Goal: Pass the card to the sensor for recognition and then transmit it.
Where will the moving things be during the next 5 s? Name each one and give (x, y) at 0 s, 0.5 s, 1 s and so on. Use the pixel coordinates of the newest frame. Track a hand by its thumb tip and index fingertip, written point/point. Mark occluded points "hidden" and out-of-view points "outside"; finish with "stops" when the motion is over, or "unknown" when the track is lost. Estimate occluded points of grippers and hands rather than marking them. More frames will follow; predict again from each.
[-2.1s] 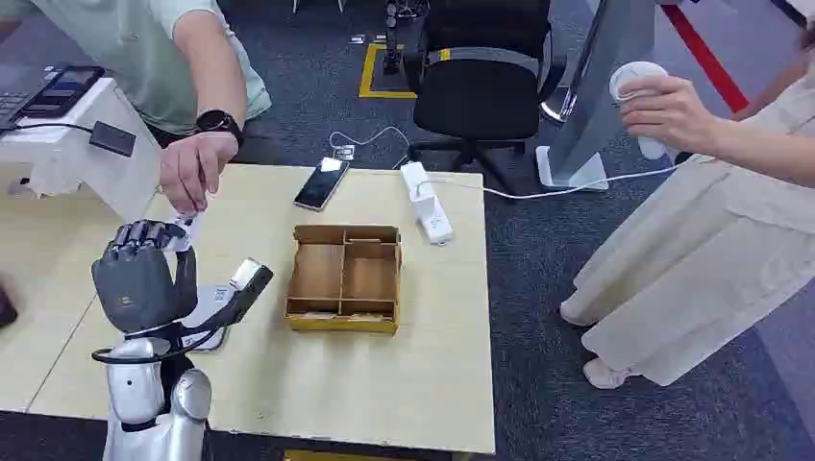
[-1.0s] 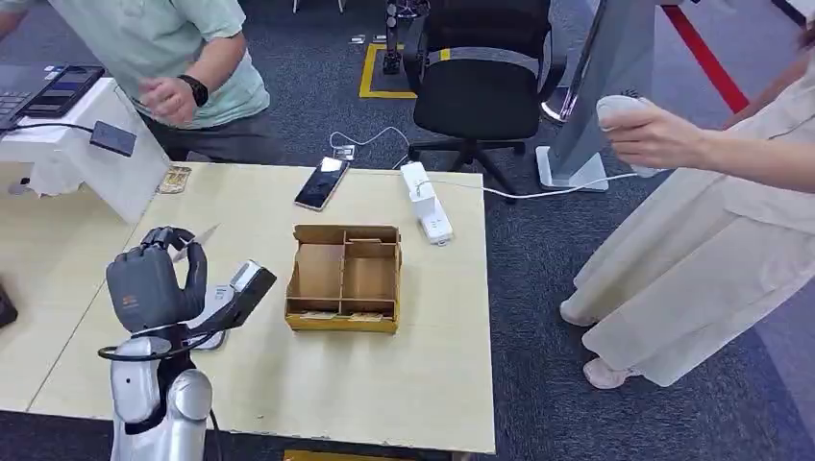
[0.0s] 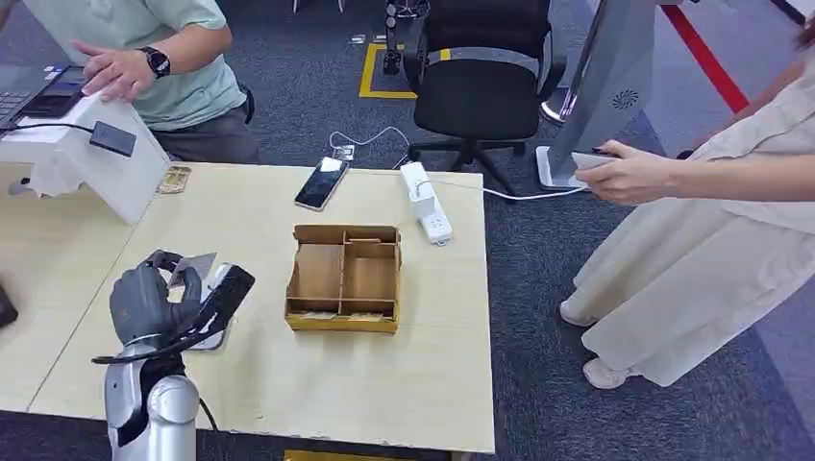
small white card: (192, 270) (200, 284) (208, 298) (215, 302) (212, 298) (209, 296) (209, 299) (206, 297) (195, 274) (191, 249) (190, 236)
white VR controller: (607, 172) (598, 168) (589, 165) (581, 147) (575, 156) (571, 171) (570, 186) (574, 166) (576, 111) (565, 85) (552, 62)
robot hand: (189, 269)/(182, 259) (194, 286)/(188, 276) (200, 303)/(194, 294) (204, 306)/(198, 297) (202, 301)/(195, 292) (200, 302)/(193, 292) (201, 311)/(193, 303) (198, 313)/(190, 307) (188, 281)/(179, 274) (186, 250)/(176, 240) (188, 235)/(180, 225)
human hand on the right: (601, 145)/(574, 174) (591, 142)/(566, 170) (580, 138)/(558, 165) (573, 125)/(551, 153) (564, 135)/(546, 163) (558, 152)/(543, 180) (557, 167)/(543, 195) (561, 144)/(544, 171) (580, 84)/(550, 109) (572, 56)/(539, 77) (559, 34)/(526, 55)

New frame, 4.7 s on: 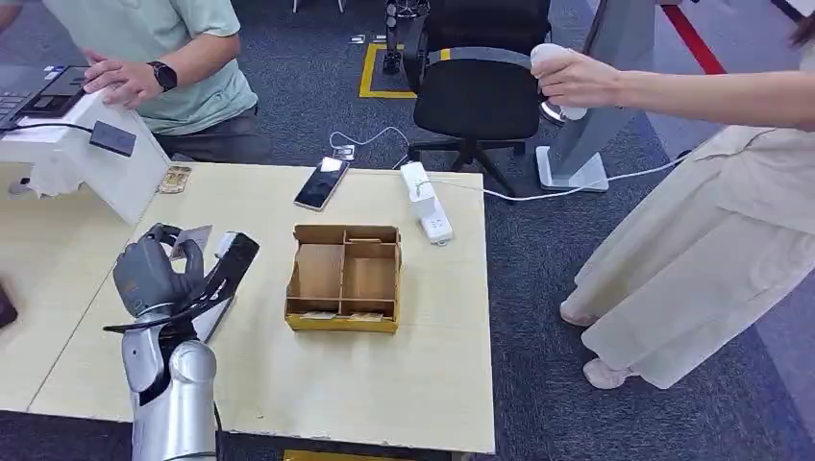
small white card: (191, 242) (189, 232) (183, 223) (163, 201) (167, 195) (171, 196) (173, 231) (177, 262) (184, 278) (192, 294) (198, 309)
white VR controller: (558, 78) (549, 52) (545, 34) (548, 19) (545, 27) (539, 73) (545, 116) (550, 152) (552, 162) (554, 172) (554, 179)
robot hand: (189, 242)/(180, 232) (187, 230)/(180, 220) (182, 222)/(174, 210) (160, 200)/(152, 190) (164, 195)/(155, 185) (167, 197)/(158, 186) (168, 231)/(157, 221) (170, 262)/(158, 253) (176, 278)/(165, 269) (181, 295)/(172, 286) (187, 310)/(178, 301)
human hand on the left: (84, 52)/(85, 78) (84, 52)/(85, 78) (110, 88)/(132, 129) (155, 204)/(174, 233) (180, 276)/(190, 297) (182, 233)/(195, 259) (193, 212)/(203, 230) (201, 195)/(210, 206) stops
human hand on the right: (564, 51)/(531, 70) (555, 23)/(522, 45) (551, 5)/(518, 24) (555, 0)/(522, 9) (555, 0)/(521, 17) (540, 46)/(511, 75) (543, 90)/(518, 121) (545, 128)/(525, 160) (543, 139)/(527, 171) (542, 149)/(529, 181) (540, 157)/(530, 189)

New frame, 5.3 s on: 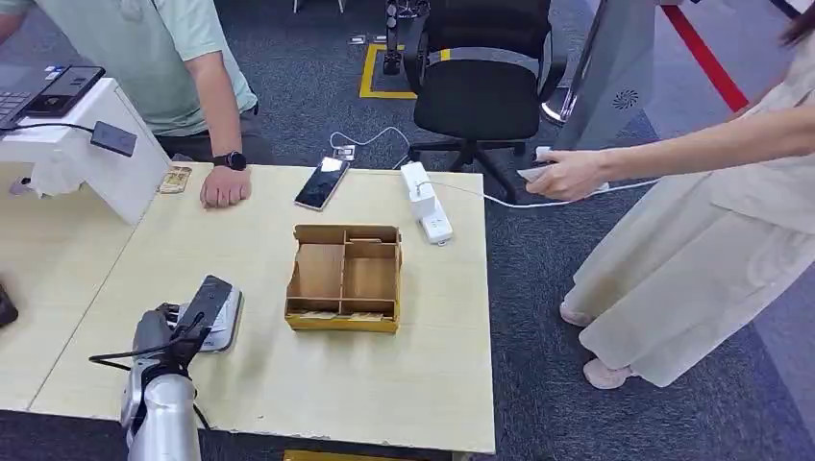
small white card: (200, 315) (196, 309) (202, 252) (194, 232) (187, 225) (199, 213) (208, 190) (208, 180) stops
white VR controller: (550, 176) (551, 101) (549, 59) (544, 51) (551, 47) (567, 57) (599, 88) (636, 118) (666, 135) (671, 133) (670, 124)
robot hand: (189, 316)/(180, 307) (185, 311)/(174, 302) (194, 251)/(185, 241) (188, 233)/(176, 224) (182, 225)/(169, 216) (191, 236)/(149, 196) (192, 253)/(118, 186) (193, 267)/(118, 199) (207, 286)/(148, 222) (241, 324)/(215, 253) (265, 338)/(255, 265)
human hand on the left: (201, 196)/(210, 206) (201, 197)/(210, 208) (174, 183)/(199, 185) (190, 206)/(205, 208) (193, 206)/(203, 212) (210, 194)/(218, 199) (216, 174)/(227, 182) (154, 113)/(164, 132) (74, 42)/(79, 77) (67, 41)/(70, 80) (61, 44)/(57, 83)
human hand on the right: (537, 155)/(526, 186) (550, 73)/(523, 102) (553, 27)/(521, 56) (549, 19)/(518, 49) (557, 16)/(519, 40) (576, 24)/(536, 43) (612, 54)/(572, 71) (647, 85)/(608, 99) (671, 106)/(636, 115) (675, 102)/(644, 113) (670, 86)/(646, 98)

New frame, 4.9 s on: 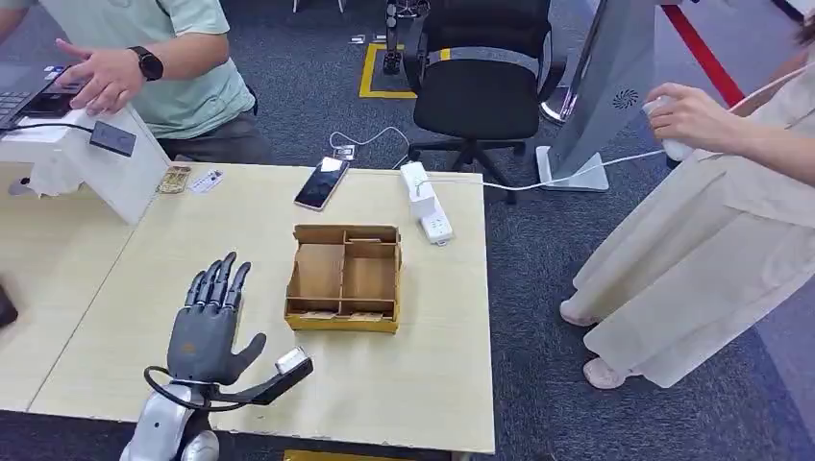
white VR controller: (670, 126) (670, 117) (664, 102) (653, 92) (642, 94) (635, 98) (631, 98) (628, 97) (623, 103) (620, 94) (623, 92)
robot hand: (261, 335)/(248, 262) (279, 349)/(281, 277) (286, 354)/(292, 285) (293, 351)/(298, 280) (298, 344)/(301, 271) (301, 347)/(305, 274) (308, 345)/(312, 273) (317, 338)/(319, 266) (319, 343)/(324, 273) (317, 350)/(324, 281) (315, 331)/(320, 294)
human hand on the left: (57, 41)/(56, 84) (74, 58)/(60, 79) stops
human hand on the right: (670, 88)/(646, 101) (669, 78)/(647, 90) (665, 65)/(644, 76) (657, 56)/(636, 67) (645, 58)/(626, 69) (639, 65)/(619, 74) (635, 67)/(615, 76) (633, 65)/(613, 74) (626, 73)/(605, 83) (626, 62)/(606, 72) (630, 60)/(609, 71)

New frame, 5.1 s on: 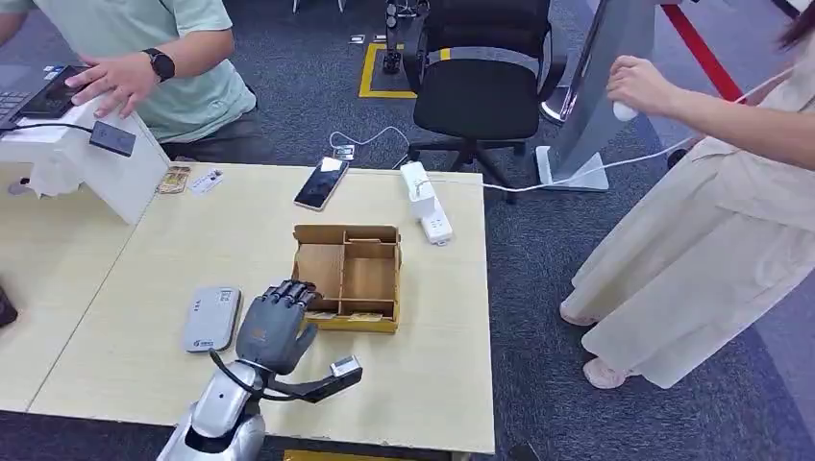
white VR controller: (624, 92) (625, 87) (627, 83) (627, 85) (622, 89) (611, 95) (609, 86) (611, 85) (611, 96) (611, 85) (611, 72)
robot hand: (315, 326)/(320, 297) (318, 331)/(326, 291) (321, 336)/(332, 285) (318, 336)/(330, 270) (317, 336)/(329, 269) (317, 335)/(329, 268) (316, 337)/(330, 273) (316, 334)/(331, 280) (318, 329)/(326, 300) (313, 345)/(326, 309) (309, 332)/(318, 301)
human hand on the right: (630, 60)/(610, 71) (632, 55)/(613, 65) (634, 50)/(615, 59) (635, 53)/(615, 62) (629, 59)/(610, 68) (619, 67)/(600, 76) (616, 56)/(597, 65) (617, 55)/(598, 65) (615, 70)/(596, 81) (615, 59)/(597, 70) (617, 40)/(599, 51)

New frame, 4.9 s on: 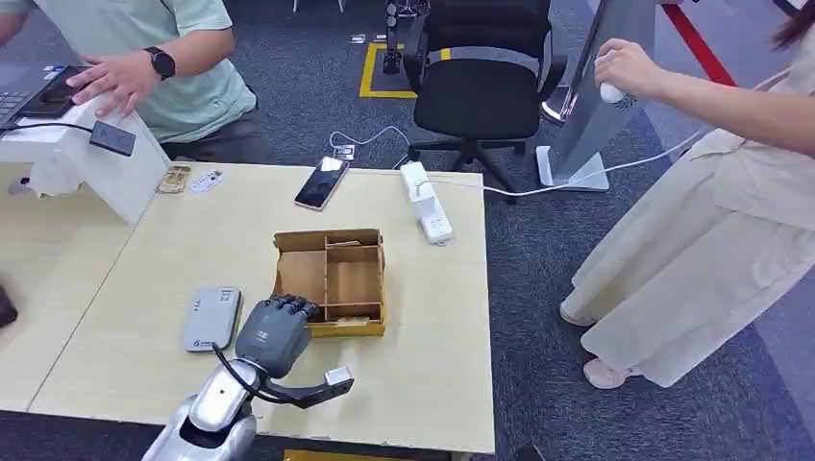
white VR controller: (611, 75) (611, 60) (624, 73) (635, 94) (632, 95) (628, 95) (621, 97) (620, 93) (634, 106) (655, 97) (664, 89)
robot hand: (308, 331)/(316, 308) (311, 337)/(327, 273) (309, 323)/(325, 257) (306, 334)/(323, 267) (308, 339)/(326, 273) (311, 345)/(329, 279) (313, 350)/(331, 285) (311, 351)/(330, 287) (307, 348)/(325, 283) (306, 360)/(324, 295) (315, 368)/(333, 301)
human hand on the left: (80, 56)/(66, 83) (80, 56)/(66, 83) (85, 53)/(93, 76) (220, 159)/(234, 177) (218, 159)/(230, 172) (215, 158)/(225, 166) stops
human hand on the right: (616, 43)/(599, 53) (619, 28)/(600, 39) (632, 37)/(611, 47) (642, 60)/(623, 70) (639, 62)/(620, 72) (635, 63)/(616, 74) (628, 66)/(607, 78) (624, 61)/(605, 73) (638, 73)/(619, 84) (662, 63)/(643, 74) (674, 56)/(655, 65)

